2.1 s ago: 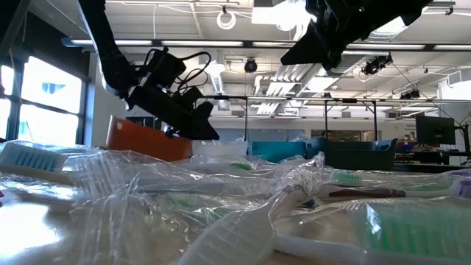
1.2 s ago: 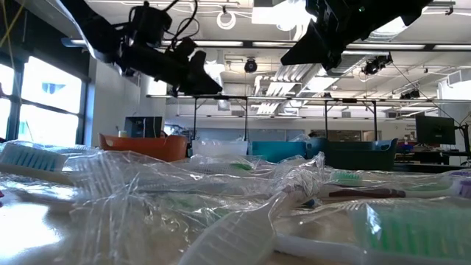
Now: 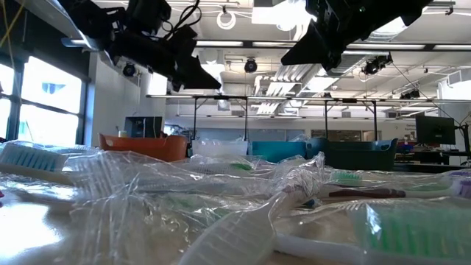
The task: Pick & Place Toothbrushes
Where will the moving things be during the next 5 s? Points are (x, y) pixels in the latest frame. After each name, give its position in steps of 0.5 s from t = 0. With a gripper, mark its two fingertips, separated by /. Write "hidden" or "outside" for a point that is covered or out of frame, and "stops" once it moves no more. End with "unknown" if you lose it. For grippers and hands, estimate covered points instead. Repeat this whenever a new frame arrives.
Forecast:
robot's left gripper: (221, 87)/(221, 87) (223, 85)/(223, 85) (224, 82)/(224, 82) (206, 85)/(206, 85) (200, 81)/(200, 81) (200, 81)/(200, 81) (200, 81)/(200, 81) (200, 81)/(200, 81) (198, 86)/(198, 86) (198, 86)/(198, 86) (195, 84)/(195, 84)
robot's right gripper: (283, 62)/(283, 62) (282, 62)/(282, 62) (282, 62)/(282, 62) (282, 61)/(282, 61) (282, 61)/(282, 61) (282, 61)/(282, 61) (282, 61)/(282, 61) (282, 61)/(282, 61) (282, 61)/(282, 61) (281, 59)/(281, 59) (276, 45)/(276, 45)

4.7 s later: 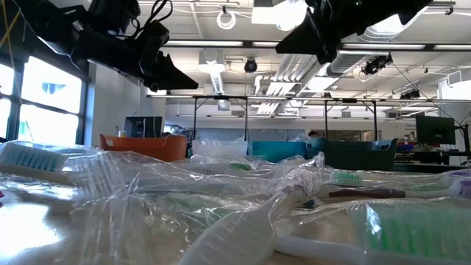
wrapped purple toothbrush: (407, 181) (407, 181) (407, 181) (407, 181) (407, 181) (407, 181) (407, 181) (407, 181) (407, 178) (404, 156) (383, 107)
robot's left gripper: (198, 87)/(198, 87) (188, 83)/(188, 83) (186, 76)/(186, 76) (186, 76)/(186, 76) (183, 83)/(183, 83) stops
robot's right gripper: (277, 49)/(277, 49) (278, 43)/(278, 43) (290, 42)/(290, 42) (303, 93)/(303, 93) (342, 123)/(342, 123) (383, 132)/(382, 134) (419, 179)/(413, 175) (424, 190)/(419, 187) (423, 189)/(422, 188) (418, 159)/(418, 159) (389, 105)/(389, 105)

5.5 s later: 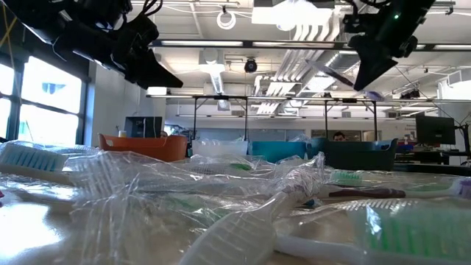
wrapped purple toothbrush: (346, 80) (337, 93) (349, 118) (349, 127) (349, 137) hidden hidden hidden hidden hidden hidden
robot's right gripper: (358, 89)/(358, 89) (348, 99)/(348, 99) (364, 120)/(364, 120) (371, 137)/(371, 136) (364, 137)/(364, 137) (363, 143)/(364, 138) (365, 144)/(365, 140) (359, 135)/(359, 135) (346, 136)/(346, 136) (294, 110)/(294, 110) (294, 104)/(294, 104)

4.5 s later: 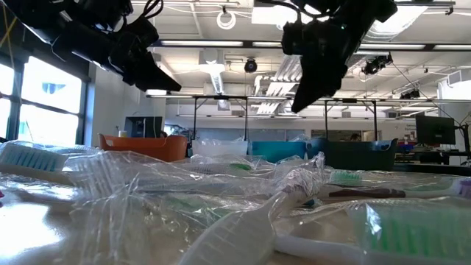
robot's left gripper: (180, 89)/(180, 89) (180, 89)/(180, 89) (180, 89)/(180, 89) (184, 89)/(184, 89) (208, 102)/(208, 102) (224, 102)/(224, 102) (234, 121)/(234, 121) (236, 121)/(233, 123) (233, 125)/(230, 126) (240, 143)/(236, 145) (235, 151)/(232, 153)
robot's right gripper: (294, 110)/(294, 110) (294, 104)/(294, 104) (296, 79)/(296, 79) (318, 63)/(318, 63) (322, 59)/(322, 59) (327, 52)/(327, 52) (328, 58)/(328, 58) (329, 64)/(329, 64) (328, 64)/(328, 64) (329, 66)/(329, 66) (328, 68)/(328, 68)

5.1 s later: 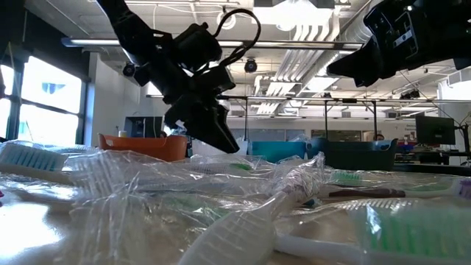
wrapped orange toothbrush: hidden hidden hidden hidden (258, 158) (252, 131) (223, 110) (181, 105) (139, 101) (136, 105) (137, 121)
robot's left gripper: (235, 151)/(231, 153) (238, 166)/(234, 168) (232, 172)/(229, 175) (232, 172)/(230, 174) (237, 166)/(237, 166) (242, 124)/(242, 124) (206, 92)/(206, 92) (163, 88)/(163, 88) (133, 94)/(133, 94) (130, 99)/(130, 99) (130, 114)/(130, 114)

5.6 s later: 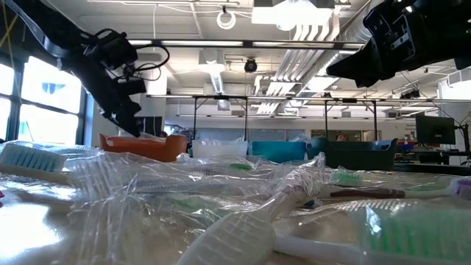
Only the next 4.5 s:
robot's left gripper: (138, 134)/(138, 134) (137, 135)/(137, 135) (139, 133)/(141, 135) (153, 129)/(153, 129) (163, 121)/(163, 121) (173, 94)/(173, 94) (183, 83)/(183, 83) (189, 102)/(189, 102) (191, 103)/(188, 105) (190, 106)/(181, 109)

